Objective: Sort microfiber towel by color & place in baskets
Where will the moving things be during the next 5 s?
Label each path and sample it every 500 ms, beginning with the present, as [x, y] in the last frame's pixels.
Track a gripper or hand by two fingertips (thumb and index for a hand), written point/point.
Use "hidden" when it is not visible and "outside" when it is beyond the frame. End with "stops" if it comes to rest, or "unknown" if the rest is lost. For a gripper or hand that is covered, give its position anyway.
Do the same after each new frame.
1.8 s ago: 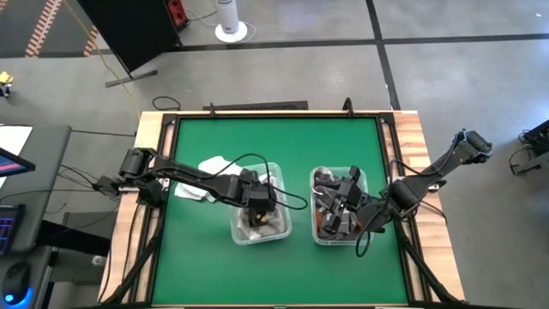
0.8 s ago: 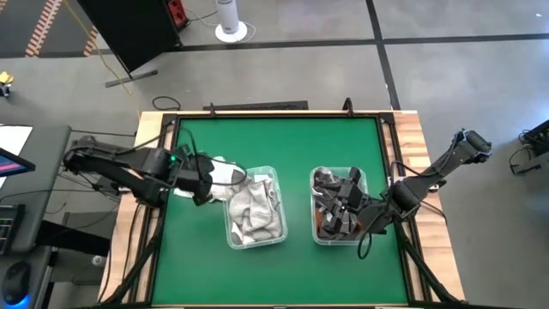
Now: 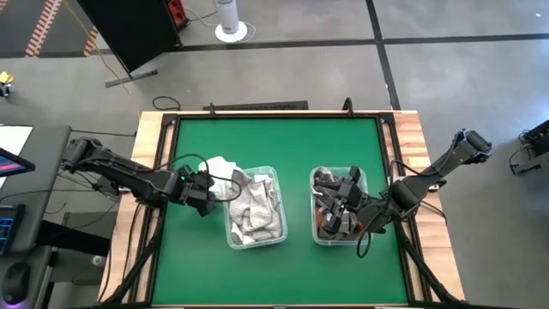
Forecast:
white microfiber towel: [209, 179] [209, 179] [213, 173] [217, 167] [238, 192] [255, 213] [259, 215] [261, 216] [262, 216] [261, 214] [259, 209]
robot's left gripper: [202, 183]/[208, 193] [200, 185]/[207, 195] [213, 192]/[213, 192] [215, 170]/[215, 170] [231, 174]/[231, 174] [239, 191]/[239, 191] [252, 197]/[252, 197] [256, 209]/[256, 209] [257, 198]/[258, 209] [260, 196]/[260, 211] [261, 212]/[260, 225]

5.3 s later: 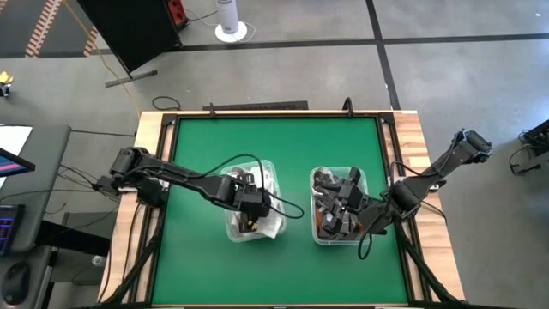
robot's left gripper: [256, 199]/[256, 211] [252, 204]/[251, 217] [248, 200]/[244, 213] [240, 196]/[229, 205] [251, 197]/[239, 200] [256, 210]/[244, 215] [259, 205]/[248, 213] [261, 191]/[259, 205] [246, 189]/[249, 200] [250, 184]/[252, 197] [262, 193]/[262, 207]

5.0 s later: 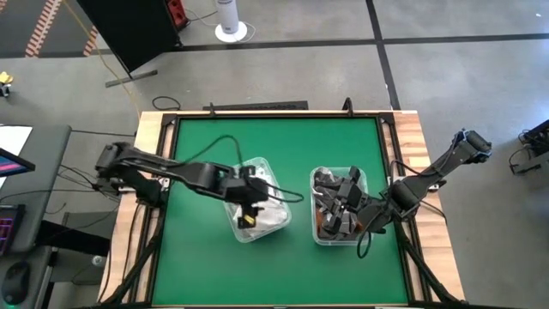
robot's left gripper: [262, 193]/[262, 207] [267, 208]/[266, 220] [264, 208]/[262, 222] [251, 195]/[250, 211] [241, 193]/[240, 208] [236, 186]/[235, 199] [230, 184]/[229, 197] [227, 191]/[224, 204] [227, 193]/[224, 205] [222, 192]/[219, 205] [212, 168]/[215, 181]
robot's right gripper: [314, 195]/[319, 184] [315, 198]/[320, 187] [315, 198]/[320, 187] [329, 195]/[332, 186] [348, 188]/[348, 182] [360, 178]/[360, 173] [358, 182]/[357, 177] [351, 194]/[350, 188] [355, 196]/[353, 190] [351, 195]/[350, 189] [353, 169]/[354, 164]

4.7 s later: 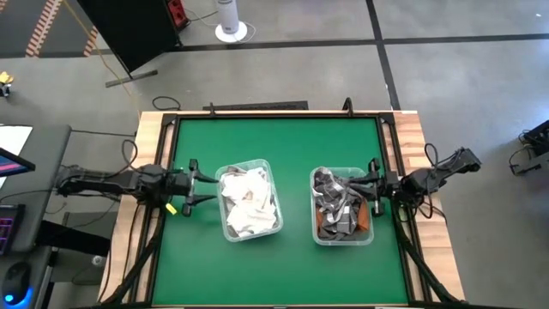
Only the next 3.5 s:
human hand: outside outside outside outside outside [0, 297]/[4, 279] [0, 290]/[7, 273] [0, 285]/[9, 268]
robot's left gripper: [219, 184]/[218, 197] [211, 165]/[214, 177] stops
robot's right gripper: [350, 186]/[350, 181] [357, 158]/[359, 154] stops

